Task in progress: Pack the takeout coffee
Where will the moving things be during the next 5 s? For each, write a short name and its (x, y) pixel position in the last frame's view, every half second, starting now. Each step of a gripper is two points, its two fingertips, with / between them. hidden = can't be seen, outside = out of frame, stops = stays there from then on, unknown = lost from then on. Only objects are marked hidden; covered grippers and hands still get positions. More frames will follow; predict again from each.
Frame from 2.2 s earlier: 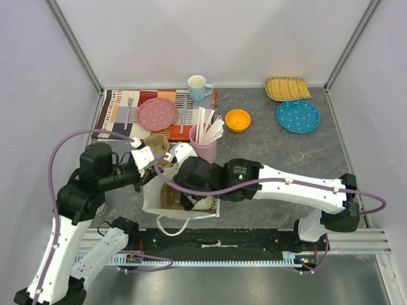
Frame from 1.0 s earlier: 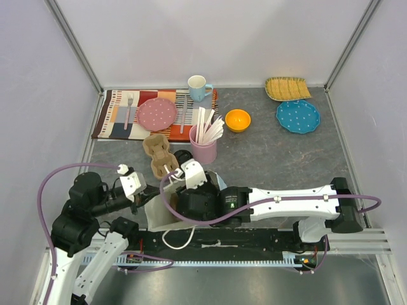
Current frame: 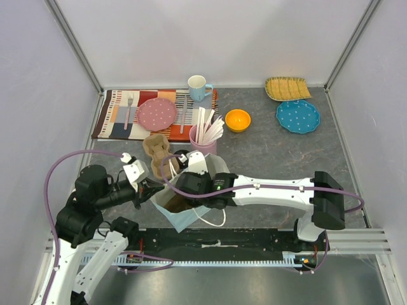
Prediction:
coffee cup with black lid: (191, 196) (190, 196) (187, 190) (187, 183) (173, 191) (168, 194) (167, 196) (167, 196) (171, 197) (172, 192) (172, 190)
robot's left gripper: (164, 185)/(164, 185) (164, 183)/(164, 183) (163, 181)/(163, 181) (163, 180)/(163, 180) (163, 178)/(163, 178) (162, 175)/(162, 175) stops
robot's right gripper: (196, 190)/(201, 188) (194, 191)/(199, 188) (187, 183)/(192, 181) (193, 178)/(198, 177) (177, 189)/(182, 188) (173, 190)/(177, 190) (174, 192)/(179, 191) (174, 192)/(179, 191) (176, 193)/(181, 192) (179, 188)/(184, 187) (179, 185)/(183, 184)

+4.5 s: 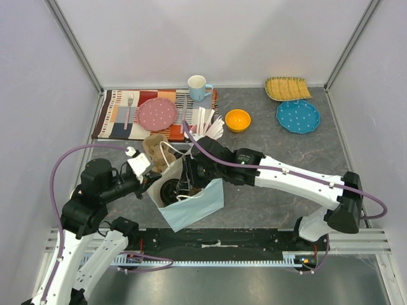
robot's right gripper: (179, 187)/(184, 186) (179, 185)/(184, 184) (178, 187)/(183, 187) (179, 189)/(184, 189) (180, 190)/(190, 189) (173, 189)/(194, 186) (170, 184)/(191, 180) (169, 178)/(188, 170) (169, 164)/(185, 153) (191, 140)/(212, 133) (197, 139)/(218, 134)

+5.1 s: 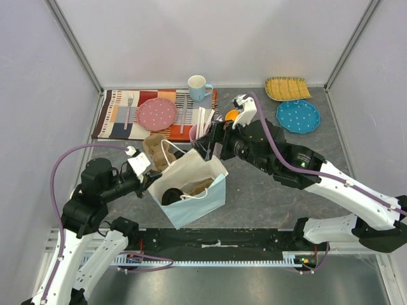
light blue paper bag: (188, 189) (188, 189) (189, 189) (189, 190) (181, 194) (177, 195) (176, 195) (177, 193) stops
coffee cup with black lid: (174, 197) (174, 197) (174, 197) (174, 199) (168, 196) (165, 198) (165, 201) (164, 200) (164, 198) (163, 196) (164, 193)
brown cardboard cup carrier: (192, 194) (192, 194) (192, 194) (193, 196) (189, 198) (186, 201) (185, 203) (183, 203) hidden hidden (182, 201)
robot's right gripper: (193, 142)/(214, 137) (186, 151)/(206, 144) (185, 153)/(205, 145) (177, 178)/(192, 165) (173, 173)/(189, 161) (166, 209)/(180, 194) (167, 200)/(179, 192) (159, 199)/(178, 190) (164, 199)/(181, 193) (168, 195)/(173, 194) (171, 190)/(175, 189)

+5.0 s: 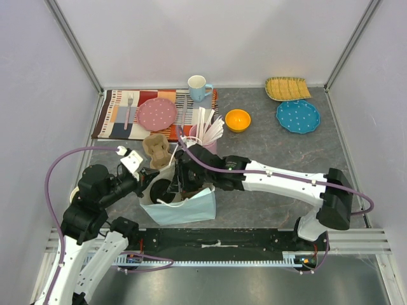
robot's left gripper: (159, 171)/(159, 171) (159, 171)/(159, 171) (159, 172)/(159, 172) (159, 172)/(159, 172) (159, 171)/(159, 171) (159, 170)/(159, 170) (159, 170)/(159, 170) (159, 170)/(159, 170) (159, 170)/(159, 170) (159, 168)/(159, 168) (153, 163)/(153, 163)
robot's right gripper: (170, 189)/(175, 188) (165, 189)/(169, 189) (167, 192)/(171, 192) (171, 192)/(177, 192) (167, 193)/(186, 189) (159, 191)/(180, 185) (159, 186)/(179, 174) (163, 174)/(182, 161) (178, 161)/(200, 150) (179, 159)/(201, 149) (156, 184)/(172, 172)

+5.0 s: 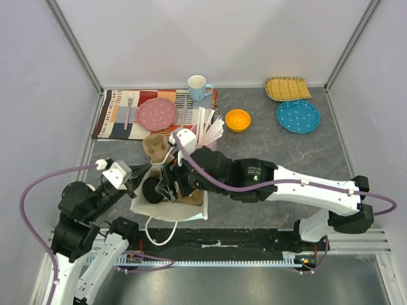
light blue paper bag: (171, 193) (171, 194) (172, 186) (173, 178) (174, 175) (175, 175) (177, 175) (178, 175) (182, 173) stops
coffee cup with black lid: (158, 191) (159, 194) (160, 193) (160, 190) (158, 188) (157, 187) (166, 182) (170, 176) (174, 168) (172, 168) (176, 167)
brown cardboard cup carrier: (181, 195) (179, 197) (178, 193) (176, 186) (174, 183) (175, 182) (177, 183) (179, 183) (184, 179) stops
tan pulp cup carrier: (160, 155) (160, 155) (159, 155) (153, 153) (149, 152) stops
robot's left gripper: (151, 163)/(151, 163) (150, 169)/(150, 169) (150, 165)/(150, 165) (150, 164)/(150, 164) (151, 165)/(151, 165) (154, 167)/(154, 167) (154, 166)/(154, 166) (154, 161)/(159, 164) (152, 150)/(161, 157) (171, 159)/(176, 169) (171, 157)/(176, 169)
robot's right gripper: (157, 187)/(172, 175) (161, 201)/(173, 192) (149, 187)/(168, 179) (158, 194)/(175, 185) (160, 189)/(165, 187) (163, 190)/(168, 187) (173, 184)/(178, 183) (179, 179)/(184, 179) (183, 170)/(187, 171) (180, 170)/(184, 171) (186, 168)/(190, 168)

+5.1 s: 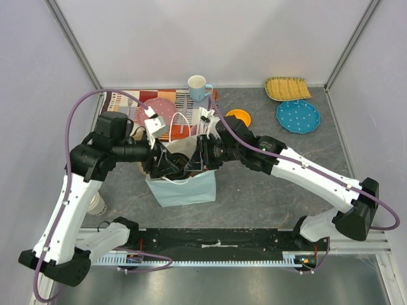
light blue paper bag: (181, 173) (181, 174) (181, 175) (181, 175) (181, 175) (181, 175) (182, 178) (181, 181) (180, 182) stops
coffee cup with black lid: (177, 166) (175, 169) (173, 169) (172, 170) (171, 170) (171, 170) (169, 180) (169, 182) (170, 189) stops
brown cardboard cup carrier: (186, 179) (186, 180) (186, 180) (186, 180) (186, 180) (186, 180) (188, 182) (186, 185) (185, 191) stops
robot's left gripper: (172, 155)/(178, 169) (170, 155)/(177, 167) (171, 151)/(172, 165) (176, 151)/(175, 162) (176, 158)/(175, 165) (175, 162)/(175, 162) (174, 170)/(174, 170) (172, 173)/(172, 173) (173, 182)/(173, 182) (172, 186)/(172, 186) (172, 180)/(172, 184)
robot's right gripper: (186, 168)/(190, 168) (184, 170)/(188, 169) (178, 166)/(182, 165) (183, 170)/(186, 168) (180, 167)/(183, 165) (179, 168)/(183, 167) (179, 172)/(187, 169) (180, 166)/(194, 160) (187, 160)/(201, 154) stops

